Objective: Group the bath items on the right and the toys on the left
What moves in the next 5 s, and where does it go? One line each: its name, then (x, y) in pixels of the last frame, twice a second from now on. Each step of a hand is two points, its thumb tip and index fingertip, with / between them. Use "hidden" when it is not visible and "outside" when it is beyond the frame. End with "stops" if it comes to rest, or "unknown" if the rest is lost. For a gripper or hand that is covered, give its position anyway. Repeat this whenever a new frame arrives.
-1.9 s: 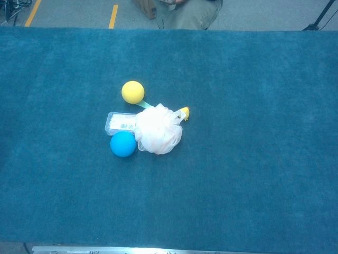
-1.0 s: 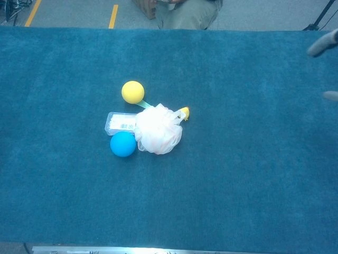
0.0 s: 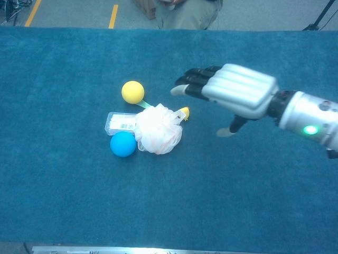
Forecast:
pale pink bath pouf: (159, 129) (159, 129) (161, 131) (171, 120) (198, 92) (221, 85) (220, 94) stops
right robot hand: (218, 133)/(172, 92) (193, 138)/(150, 102) (178, 141)/(141, 112) (183, 129)/(156, 102) (208, 101)/(186, 69) (234, 90)/(211, 53) (236, 95)/(204, 50) (236, 109)/(197, 64) (221, 119)/(190, 87) (203, 120)/(180, 98) (195, 121)/(176, 102)

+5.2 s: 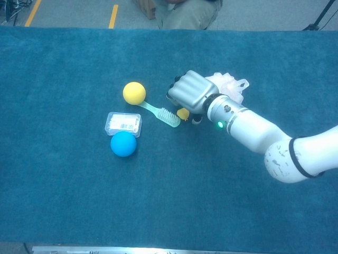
yellow rubber duck: (183, 113) (183, 113) (186, 113) (177, 111) (159, 107) (153, 115) (154, 130) (148, 151) (136, 174) (132, 181) (132, 181)
right robot hand: (193, 122)/(176, 105) (190, 124)/(176, 108) (190, 123)/(179, 108) (181, 120)/(170, 105) (163, 117)/(151, 102) (158, 125)/(145, 110) (161, 137)/(145, 121) (165, 140)/(141, 120) (182, 117)/(151, 89) (213, 82)/(185, 45) (244, 80)/(217, 40)
left robot hand: outside outside outside outside outside outside outside outside outside (12, 113)/(25, 104) (63, 120)/(71, 116)

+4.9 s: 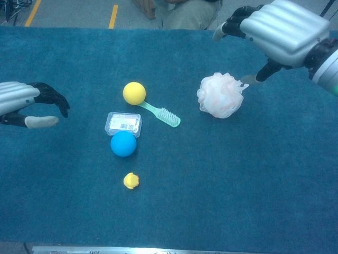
clear plastic soap box: (124, 124) (124, 124) (125, 124) (136, 125) (136, 125) (136, 125) (146, 126) (162, 131) stops
right robot hand: (241, 80)/(214, 40) (255, 80)/(228, 41) (263, 80)/(238, 42) (269, 79)/(245, 40) (269, 80)/(246, 42) (271, 83)/(248, 43) (277, 80)/(255, 41) (279, 80)/(256, 41) (268, 93)/(241, 55) (239, 112)/(205, 79) (199, 130)/(165, 105)
left robot hand: (58, 121)/(67, 116) (86, 115)/(88, 115) (107, 128)/(105, 124) (129, 126)/(128, 123) (118, 117)/(118, 114) (115, 132)/(114, 128) (135, 136)/(130, 131) (156, 139)/(155, 134) (138, 128)/(138, 112) (82, 113)/(86, 80) (30, 111)/(35, 68)

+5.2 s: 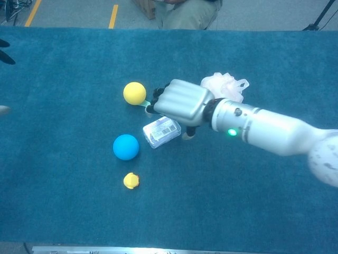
pale pink bath pouf: (221, 95) (221, 95) (221, 95) (221, 95) (223, 94) (231, 91) stops
clear plastic soap box: (162, 131) (162, 131) (163, 131) (174, 129) (200, 118) (217, 113) (217, 117) stops
right robot hand: (183, 138)/(148, 116) (177, 140)/(144, 119) (175, 142)/(145, 121) (186, 138)/(159, 118) (212, 128)/(187, 107) (230, 119)/(201, 94) (225, 119)/(187, 87) (206, 118)/(168, 84) (190, 113)/(154, 79) (230, 92)/(194, 50) (279, 78)/(247, 30)
left robot hand: (9, 110)/(15, 63) (2, 111)/(8, 66) (0, 114)/(6, 69) (0, 116)/(9, 71) (4, 119)/(15, 75) (9, 122)/(20, 77) (7, 120)/(18, 76) (4, 117)/(14, 73) (2, 115)/(12, 68) (26, 118)/(54, 70) (84, 113)/(118, 63)

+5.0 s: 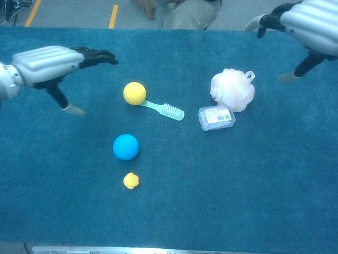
yellow ball: (135, 93) (135, 93) (135, 93) (134, 93) (132, 93) (123, 100) (111, 114) (107, 118) (102, 117) (94, 123) (89, 128)
right robot hand: (279, 78)/(247, 30) (289, 79)/(259, 31) (293, 82)/(264, 34) (297, 83)/(268, 35) (298, 83)/(271, 37) (294, 87)/(266, 43) (292, 92)/(262, 47) (294, 92)/(265, 46) (291, 92)/(262, 46) (280, 99)/(246, 57) (258, 110)/(222, 74)
left robot hand: (84, 113)/(118, 63) (120, 110)/(147, 73) (130, 109)/(151, 82) (135, 106)/(149, 87) (135, 105)/(145, 89) (127, 113)/(136, 96) (114, 127)/(125, 109) (109, 129)/(123, 111) (106, 120)/(118, 102) (91, 95)/(102, 75) (58, 68)/(61, 44)

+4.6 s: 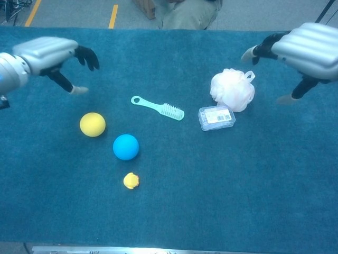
clear plastic soap box: (217, 117) (217, 117) (217, 117) (217, 117) (217, 117) (217, 117) (217, 117) (221, 120) (228, 122) stops
mint green brush: (158, 108) (158, 108) (158, 108) (158, 108) (158, 108) (159, 108) (169, 114) (189, 124) (194, 126) stops
right robot hand: (278, 101)/(242, 60) (253, 112)/(217, 78) (212, 125)/(177, 95) (192, 125)/(164, 97) (178, 128)/(155, 101) (177, 132)/(154, 107) (190, 139)/(165, 115) (214, 149)/(186, 124) (230, 148)/(199, 121) (226, 129)/(192, 93) (271, 95)/(243, 50)
left robot hand: (88, 90)/(98, 69) (50, 62)/(51, 38) (22, 66)/(25, 41) (7, 67)/(11, 42) outside outside outside (4, 69)/(11, 43) (7, 71)/(14, 45) (0, 85)/(11, 52) (16, 141)/(45, 108)

